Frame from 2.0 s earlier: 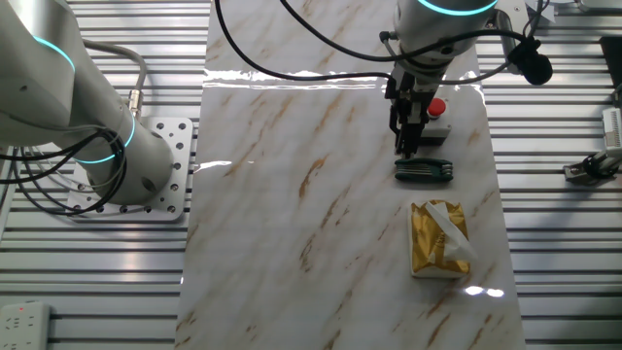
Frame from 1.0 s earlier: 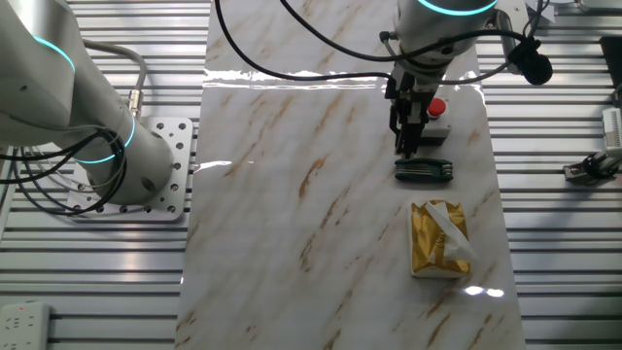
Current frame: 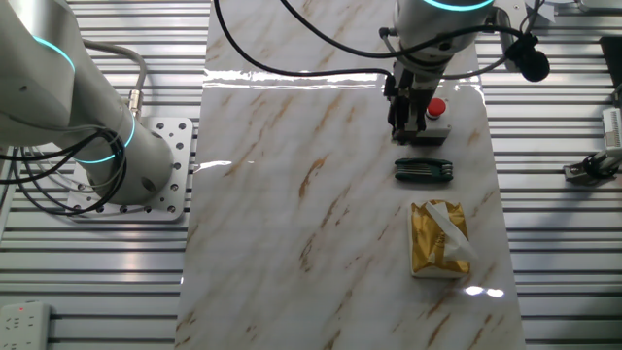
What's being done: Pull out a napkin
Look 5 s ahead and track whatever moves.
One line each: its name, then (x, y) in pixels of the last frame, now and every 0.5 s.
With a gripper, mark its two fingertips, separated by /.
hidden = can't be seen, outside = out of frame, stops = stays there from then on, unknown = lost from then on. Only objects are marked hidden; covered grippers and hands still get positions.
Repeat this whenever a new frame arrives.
gripper: (395, 114)/(397, 143) (396, 129)/(396, 130) (396, 127)/(396, 132) (395, 118)/(397, 141) (395, 129)/(400, 159) (409, 153)/(417, 185) (418, 167)/(427, 199) (421, 183)/(432, 214) (427, 185)/(438, 217) stops

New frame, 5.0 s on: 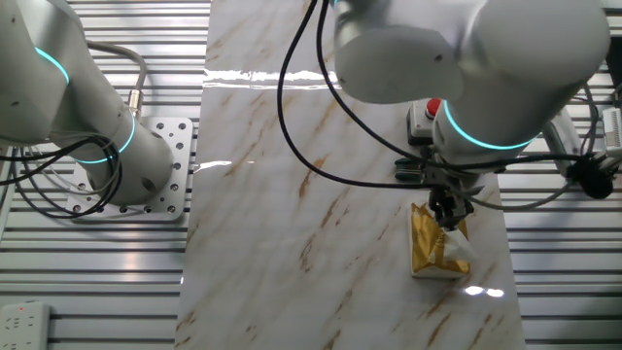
gripper: (428, 185)/(438, 216) (428, 184)/(438, 216) (427, 184)/(437, 216) (428, 184)/(438, 216) (429, 190)/(435, 212) (429, 189)/(434, 211) (430, 184)/(434, 217) (431, 184)/(433, 217) (431, 184)/(432, 217) (432, 185)/(432, 218) (438, 199)/(439, 232)

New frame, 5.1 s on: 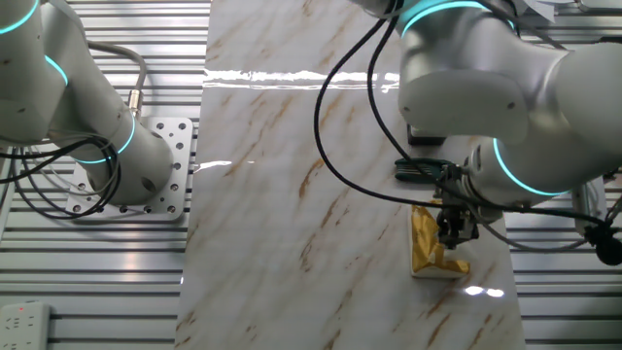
gripper: (438, 200)/(439, 232) (438, 205)/(440, 238) (439, 208)/(440, 240) (441, 212)/(442, 244) (440, 216)/(440, 240) (440, 220)/(440, 237) (440, 223)/(440, 233) (440, 228)/(440, 228) (440, 227)/(440, 227) (438, 226)/(438, 226) (434, 222)/(434, 222)

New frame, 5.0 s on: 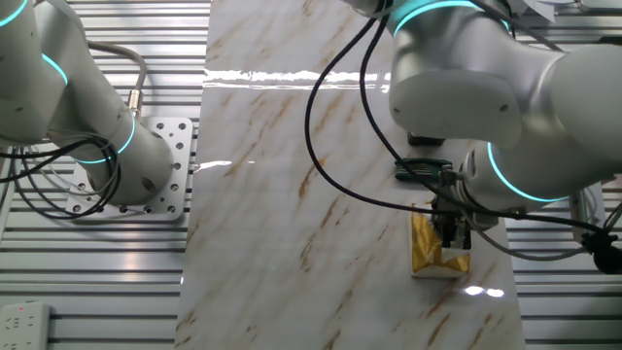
white paper napkin: (451, 237) (449, 236) (447, 235) (442, 230) (432, 225) (416, 219) (412, 217) (409, 212) (405, 209) stops
gold tissue pack: (439, 240) (439, 240) (439, 240) (435, 241) (425, 240) (409, 237) (406, 235) (404, 232) stops
gripper: (434, 222)/(434, 222) (430, 219)/(430, 219) (425, 217)/(425, 217) (419, 212)/(419, 212) (413, 206)/(413, 206) (404, 202)/(404, 202) (401, 201)/(401, 201) (392, 193)/(392, 193) stops

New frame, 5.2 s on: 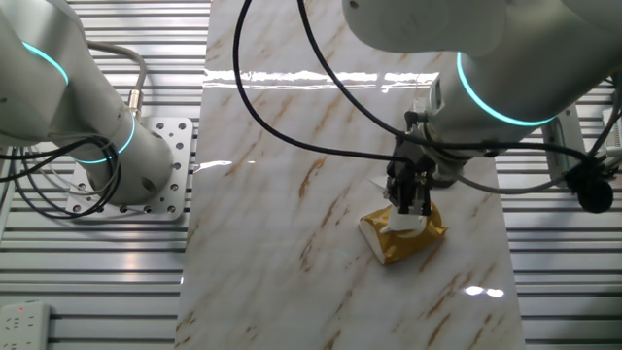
white paper napkin: (402, 207) (401, 207) (400, 207) (400, 207) (399, 207) (405, 204) (412, 198) (413, 186) (412, 170) (412, 157) (405, 157)
gripper: (390, 193)/(390, 193) (390, 193)/(390, 193) (389, 193)/(389, 193) (389, 193)/(389, 193) (391, 194)/(391, 194) (397, 186)/(397, 186) (399, 179)/(399, 179) (404, 158)/(404, 158) (403, 142)/(403, 142) (402, 136)/(402, 136) (399, 132)/(399, 132)

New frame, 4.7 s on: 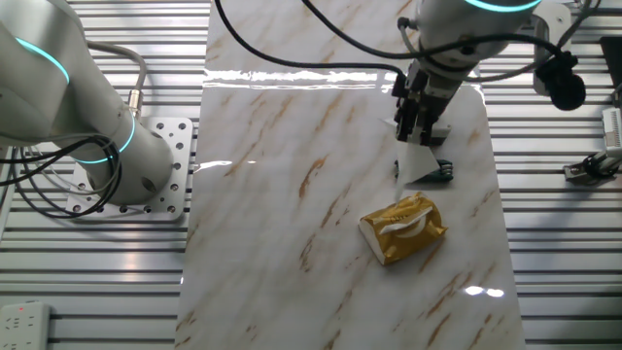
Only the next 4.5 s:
white paper napkin: (411, 157) (400, 157) (381, 156) (370, 160) (359, 165) (351, 168) (352, 168) (355, 173) (358, 177) (361, 181)
gripper: (402, 134)/(402, 134) (390, 134)/(390, 134) (368, 131)/(368, 131) (347, 137)/(347, 137) (336, 143)/(336, 143) (339, 145)/(339, 145) (341, 145)/(341, 145) (340, 144)/(340, 144) (341, 143)/(340, 146) (343, 132)/(337, 156)

